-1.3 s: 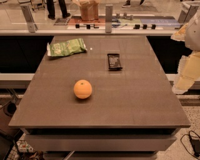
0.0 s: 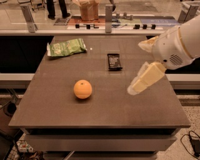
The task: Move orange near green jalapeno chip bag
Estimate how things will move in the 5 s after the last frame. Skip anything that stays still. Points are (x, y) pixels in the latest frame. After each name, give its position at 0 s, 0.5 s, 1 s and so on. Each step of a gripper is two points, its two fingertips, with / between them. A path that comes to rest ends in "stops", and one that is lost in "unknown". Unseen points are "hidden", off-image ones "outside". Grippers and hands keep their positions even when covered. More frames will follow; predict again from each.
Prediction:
orange: (83, 89) (83, 89) (83, 89) (82, 90) (79, 93) (76, 95) (74, 96) (73, 97) (72, 97) (78, 84) (82, 68)
robot gripper: (130, 92)/(139, 45) (114, 95)/(125, 47) (102, 97)/(113, 52) (91, 100)/(102, 58) (81, 101)/(90, 69) (70, 103)/(79, 79) (66, 102)/(73, 84) (65, 102)/(72, 85) (65, 102)/(71, 85) (69, 88)/(76, 72) (73, 70)/(81, 57)

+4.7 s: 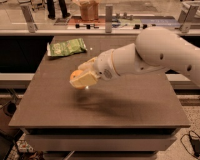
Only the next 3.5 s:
orange: (79, 79) (83, 62) (83, 50) (80, 49) (81, 51) stops
robot gripper: (71, 82)/(78, 68) (74, 64)/(82, 52) (75, 51)/(82, 40) (73, 50)/(80, 41) (74, 51)/(82, 43) (74, 52)/(82, 44) stops

